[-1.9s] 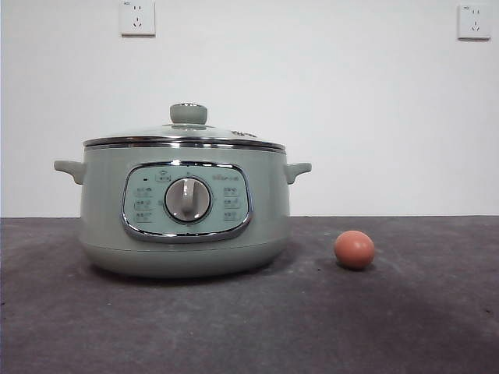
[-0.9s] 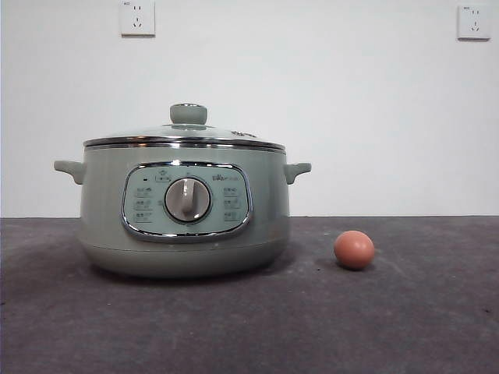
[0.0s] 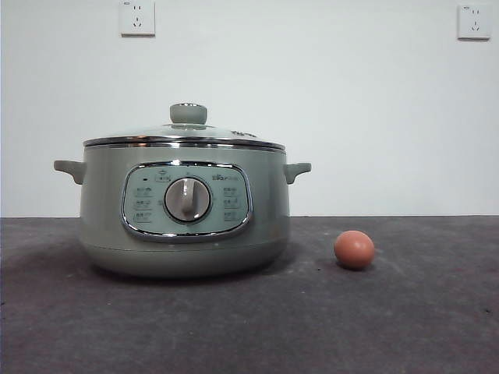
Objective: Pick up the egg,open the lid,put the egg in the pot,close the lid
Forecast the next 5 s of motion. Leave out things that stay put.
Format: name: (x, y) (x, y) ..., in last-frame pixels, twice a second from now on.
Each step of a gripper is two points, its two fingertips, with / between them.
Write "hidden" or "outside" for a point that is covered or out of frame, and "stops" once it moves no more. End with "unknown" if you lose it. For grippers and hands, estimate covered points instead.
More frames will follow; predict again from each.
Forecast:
brown egg: (354, 249) (354, 249) (354, 249) (354, 249) (354, 249) (354, 249) (354, 249) (354, 249) (357, 247) (356, 196) (293, 44)
glass pot lid with green knob: (185, 132) (185, 132) (185, 132) (185, 132) (182, 116) (178, 68) hidden hidden hidden hidden hidden
left gripper: outside (149, 69)/(197, 44) (169, 125)/(214, 112) (172, 122)/(210, 116) (171, 104)/(206, 99) (165, 49)/(200, 43) outside outside outside outside outside
right gripper: outside outside outside outside outside outside (357, 158)/(424, 179) (320, 241)/(386, 246) (333, 253)/(377, 258) (331, 200)/(374, 201) (264, 57)/(301, 68)

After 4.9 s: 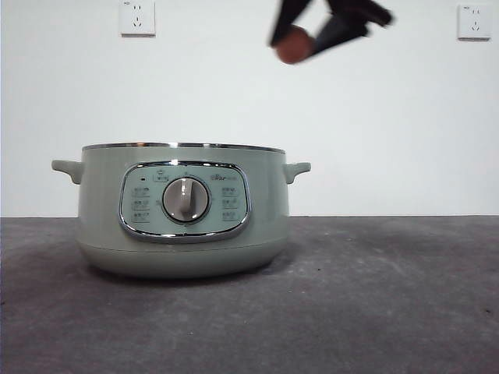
glass pot lid with green knob: hidden hidden hidden hidden hidden (66, 2) (114, 43) (170, 101) (183, 130) stops
left gripper: outside outside outside outside outside outside (143, 57)/(183, 51) (159, 82)/(196, 77) (173, 118)/(208, 115) (175, 120)/(210, 117) (173, 121)/(208, 119)
right gripper: (271, 46)/(308, 58) (209, 132)/(247, 141) (170, 194)/(210, 199) (169, 196)/(215, 203) (166, 174)/(221, 184) outside outside outside outside outside outside

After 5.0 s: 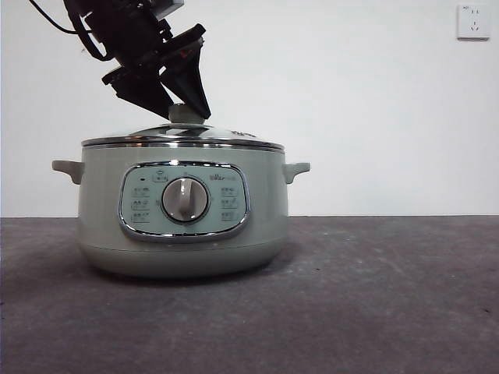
left gripper: (173, 122)/(208, 119) (171, 116)/(205, 106) (154, 35)/(186, 12) outside outside outside outside outside outside outside outside

